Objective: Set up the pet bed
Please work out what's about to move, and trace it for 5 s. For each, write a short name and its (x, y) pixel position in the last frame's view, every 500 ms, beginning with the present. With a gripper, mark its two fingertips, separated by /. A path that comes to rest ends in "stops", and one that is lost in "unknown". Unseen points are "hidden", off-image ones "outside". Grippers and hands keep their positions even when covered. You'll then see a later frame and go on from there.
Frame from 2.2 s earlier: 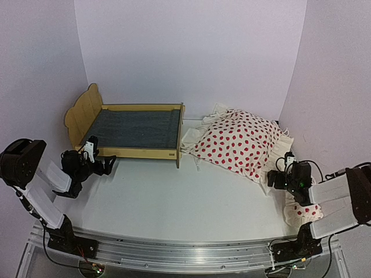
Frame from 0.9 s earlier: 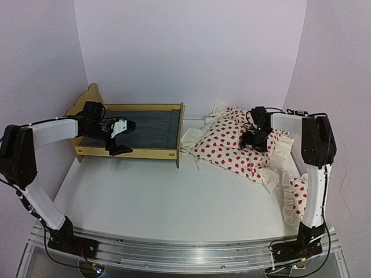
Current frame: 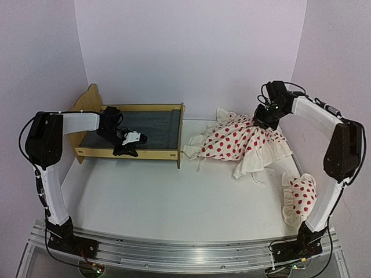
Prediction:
wooden pet bed frame: (126, 129) (139, 142) (147, 149) stops
large strawberry-print cushion with ties: (239, 141) (265, 125) (257, 107) (217, 105) (218, 114) (204, 143) (199, 152) (198, 151) (197, 149) (190, 111) (174, 89)
robot's left gripper: (138, 153)/(137, 155) (152, 172)/(152, 173) (177, 144)/(175, 159) (176, 109)/(181, 126) (165, 103)/(171, 120) (154, 111)/(160, 126) (153, 137)/(152, 152) (156, 155)/(155, 167) (158, 159)/(158, 159) (142, 66)/(142, 67) (120, 43)/(120, 43)
robot's right gripper: (255, 125)/(255, 125) (275, 89)/(276, 89) (254, 70)/(254, 70) (225, 67)/(225, 68) (205, 77)/(205, 77) (183, 101)/(192, 108) (217, 131)/(239, 133) (236, 203)/(252, 203) (228, 192)/(235, 193) (221, 85)/(221, 85) (209, 56)/(209, 56)

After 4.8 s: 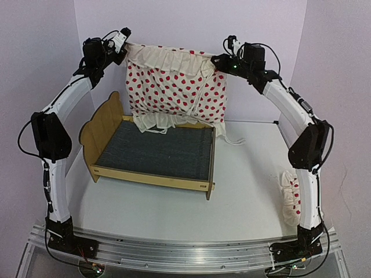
large strawberry-print cushion with ties: (176, 88) (170, 90) (159, 107) (162, 134) (161, 139) (161, 141) (161, 142) (161, 142) (160, 141) (159, 139) (158, 138)
robot's left gripper: (125, 43)/(125, 43) (117, 49)/(117, 50) (111, 75)/(111, 75) (106, 138)/(106, 138) (104, 145)/(108, 156) (114, 128)/(116, 140) (179, 143)/(177, 160) (189, 155)/(189, 156) (184, 146)/(184, 147) (183, 143)/(183, 143) (180, 140)/(180, 140)
robot's right gripper: (212, 60)/(213, 60) (203, 68)/(203, 68) (197, 124)/(197, 124) (200, 157)/(201, 157) (197, 157)/(208, 160) (219, 139)/(228, 143) (221, 169)/(227, 168) (209, 174)/(212, 171) (197, 169)/(201, 164) (190, 167)/(194, 161) (191, 159)/(191, 159)

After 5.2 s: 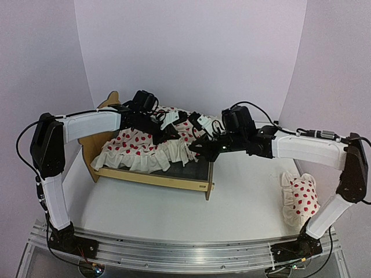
robot's left gripper: (179, 137)/(179, 138) (181, 135)/(181, 136) (179, 134)/(179, 135) (179, 135)/(179, 135) (179, 134)/(179, 134) (179, 137)/(179, 137) (177, 141)/(177, 141) (176, 143)/(176, 144) (175, 147)/(175, 147) stops
robot's right gripper: (190, 148)/(190, 148) (187, 147)/(187, 147) (186, 158)/(187, 158) (192, 168)/(192, 168) (192, 165)/(192, 165) (187, 173)/(187, 173) (190, 177)/(196, 174) (189, 177)/(191, 176) (188, 183)/(188, 183) (189, 181)/(191, 180) (189, 170)/(193, 168)

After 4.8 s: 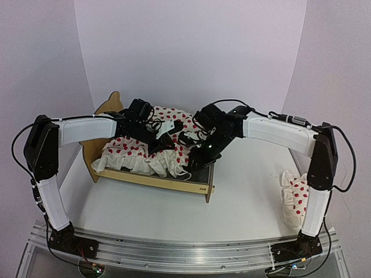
robot's right gripper: (188, 172)/(192, 170) (182, 182)/(185, 180) (176, 174)/(179, 172) (172, 176)/(175, 173) (171, 165)/(176, 162) (174, 165)/(175, 164) (167, 165)/(167, 164) (165, 166)/(165, 165) (170, 174)/(173, 173) (187, 171)/(190, 171) (183, 171)/(189, 170)

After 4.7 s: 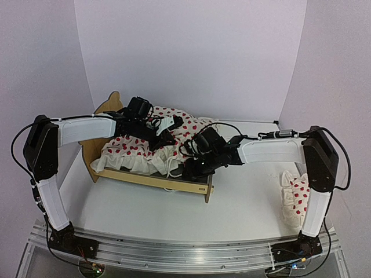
wooden pet bed frame: (147, 150) (147, 150) (147, 150) (147, 150) (147, 150) (147, 150) (147, 150) (147, 145) (147, 141) stops
large strawberry-print cushion with ties: (157, 140) (157, 140) (157, 140) (158, 141) (159, 142) (160, 142) (160, 142) (159, 138) (158, 133) stops
robot's left gripper: (175, 143)/(175, 143) (175, 145)/(175, 146) (174, 145)/(174, 145) (177, 148)/(177, 148) (184, 153)/(184, 154) (182, 154)/(182, 160) (173, 153)/(169, 166) (158, 169)/(154, 182) (160, 165)/(158, 175) (160, 168)/(160, 170) (165, 163)/(165, 164)
robot's right gripper: (184, 175)/(189, 174) (184, 170)/(189, 170) (186, 169)/(186, 168) (196, 173)/(196, 173) (208, 200)/(208, 200) (203, 209)/(210, 210) (207, 193)/(215, 193) (209, 185)/(216, 184) (211, 169)/(219, 168) (195, 192)/(205, 186) (186, 186)/(196, 179)

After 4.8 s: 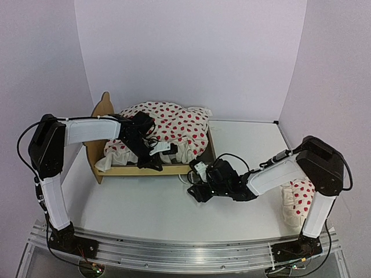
robot's left gripper: (161, 168)/(161, 169) (166, 158)/(167, 159) (167, 155)/(167, 156) (167, 156)/(168, 157) (165, 157)/(166, 158) (159, 170)/(159, 171) (158, 164)/(157, 175) (164, 164)/(160, 176) (172, 171)/(169, 183) (192, 184)/(187, 196) (207, 186)/(203, 197)
robot's right gripper: (188, 190)/(198, 183) (185, 180)/(198, 173) (185, 172)/(194, 168) (194, 173)/(194, 173) (220, 178)/(220, 178) (221, 192)/(221, 192) (207, 203)/(208, 203) (216, 210)/(223, 208) (206, 206)/(213, 204) (215, 202)/(215, 202) (220, 189)/(220, 189)

